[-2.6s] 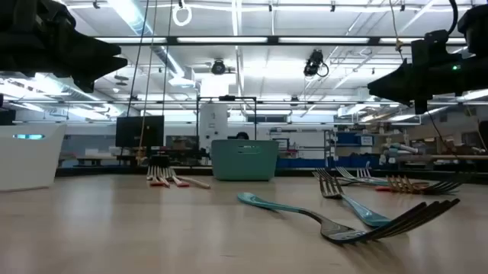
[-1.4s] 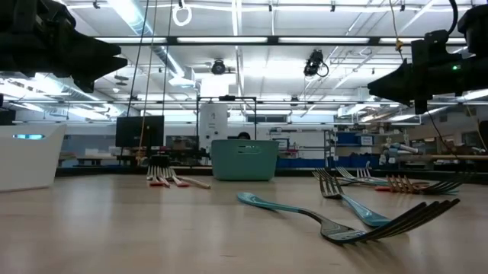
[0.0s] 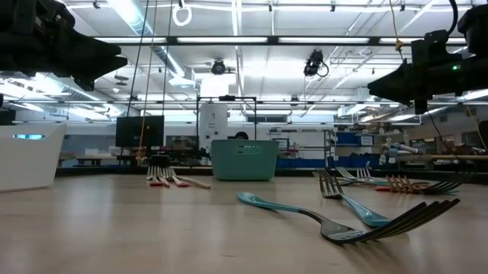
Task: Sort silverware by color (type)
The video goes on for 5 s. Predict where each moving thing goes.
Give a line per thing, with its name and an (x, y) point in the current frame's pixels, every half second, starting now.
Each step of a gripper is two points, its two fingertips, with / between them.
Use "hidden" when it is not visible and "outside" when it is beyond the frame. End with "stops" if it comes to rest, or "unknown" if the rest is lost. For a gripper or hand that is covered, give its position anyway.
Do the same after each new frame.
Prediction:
robot's left gripper: (127, 62)/(120, 52) (127, 52)/(121, 40) (127, 40)/(122, 29) (127, 41)/(123, 29) (126, 39)/(123, 27) (137, 45)/(136, 34) (146, 57)/(147, 47) (143, 63)/(143, 54) stops
robot's right gripper: (367, 87)/(369, 92) (370, 66)/(371, 72) (372, 66)/(374, 74) (361, 70)/(362, 77) (343, 67)/(344, 73) (310, 60)/(313, 66) (279, 61)/(283, 66) (256, 55)/(260, 62) (266, 82)/(263, 88) (332, 136)/(303, 138) (356, 167)/(319, 161)

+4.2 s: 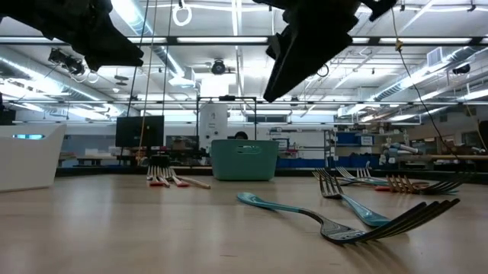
blue-handled fork: (349, 201) (349, 201) (349, 201) (350, 201) (353, 201) (342, 202) (312, 182) (281, 161) (272, 145) (292, 99) (355, 45)
blue-handled fork: (339, 222) (339, 222) (339, 222) (339, 222) (339, 222) (330, 223) (288, 224) (264, 225) stops
robot's left gripper: (143, 63)/(144, 55) (144, 60)/(145, 52) (145, 59)/(145, 52) (145, 59)/(145, 52) (145, 59)/(145, 52) (144, 61)/(144, 54) (144, 61)/(144, 54) (144, 61)/(144, 55) (144, 61)/(144, 55) (144, 61)/(144, 55) (148, 52)/(148, 46)
robot's right gripper: (280, 94)/(272, 99) (360, 171)/(320, 164) (346, 173)/(313, 168) (363, 193)/(334, 191) (360, 204)/(346, 203) (354, 203)/(352, 203) (323, 178)/(322, 178) (283, 152)/(282, 152) (289, 149)/(288, 149) (305, 99)/(304, 99) (360, 46)/(360, 47)

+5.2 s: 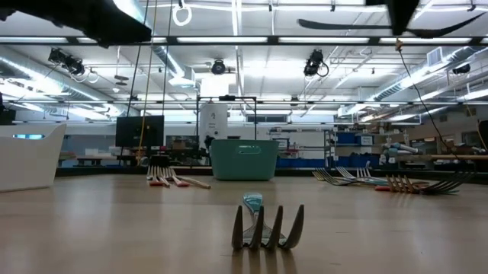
blue-handled fork: (391, 27) (467, 33) hidden hidden hidden hidden hidden hidden hidden hidden hidden
robot's left gripper: (152, 36)/(152, 30) (154, 2)/outside outside outside outside outside outside outside outside (154, 4)/outside (152, 35)/(152, 30)
robot's right gripper: (404, 32)/(404, 33) outside outside outside outside outside outside outside outside outside outside/(484, 60)

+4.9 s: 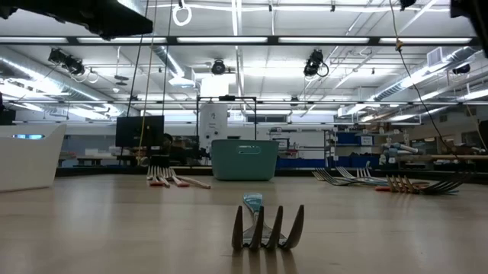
robot's left gripper: (153, 30)/(153, 26) (150, 43)/(148, 35) (142, 45)/(135, 33) (142, 61)/(134, 48) (136, 61)/(126, 49) (119, 80)/(110, 67) (120, 78)/(111, 64) (125, 77)/(118, 65) (132, 71)/(124, 60) stops
robot's right gripper: outside (449, 66)/(446, 71) (422, 75)/(420, 79) (385, 87)/(383, 89) (346, 91)/(346, 93) (339, 106)/(339, 107) (341, 125)/(342, 125) (345, 138)/(349, 138) (354, 133)/(352, 134) (398, 158)/(384, 157) (416, 180)/(398, 177)

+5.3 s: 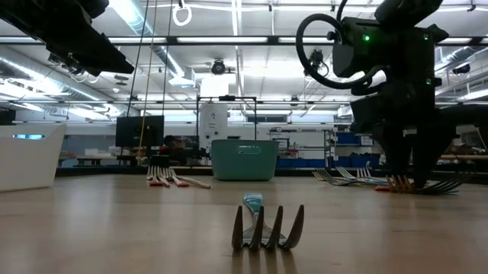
copper fork: (408, 184) (415, 185) (408, 175) (399, 165) (405, 159) (438, 158) (451, 153) (431, 147) (395, 140) (356, 131) (309, 119)
blue-handled fork: (421, 185) (413, 186) (391, 176) (369, 166) (362, 162) (387, 168) (392, 172) (377, 175) (358, 177) (349, 178) (349, 178)
red-handled fork: (373, 181) (368, 180) (366, 180) stops
robot's right gripper: (419, 187)/(403, 184) (415, 192)/(412, 192) (389, 163)/(387, 162) (377, 146)/(374, 146) (405, 164)/(402, 164) (454, 159)/(451, 159) (481, 162)/(478, 162) (450, 136)/(447, 136) (406, 131)/(404, 131) (353, 141)/(351, 141) (298, 116)/(297, 116)

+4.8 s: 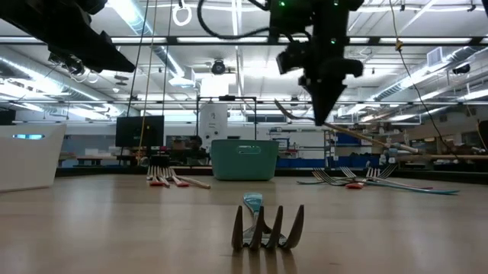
copper fork: (328, 125) (286, 112) (268, 105) (246, 88) (234, 82) (238, 106) (242, 129) (248, 138) (253, 140) (257, 155) (258, 158)
teal plastic basket: (244, 160) (244, 160) (244, 160) (244, 160) (244, 160) (244, 160) (244, 160) (250, 160) (256, 160) (264, 160) (268, 158)
robot's left gripper: (134, 68)/(125, 61) (135, 68)/(127, 61) (136, 68)/(129, 62) (137, 68)/(130, 62) (138, 65)/(131, 59) (142, 65)/(136, 59) stops
robot's right gripper: (318, 124)/(317, 124) (277, 106)/(276, 106) (260, 98)/(260, 99) (240, 80)/(240, 81) (230, 78)/(231, 78) (229, 99)/(230, 100) (235, 128)/(236, 128) (245, 134)/(246, 135) (248, 139)/(250, 139) (248, 155)/(249, 155) (252, 163)/(253, 163)

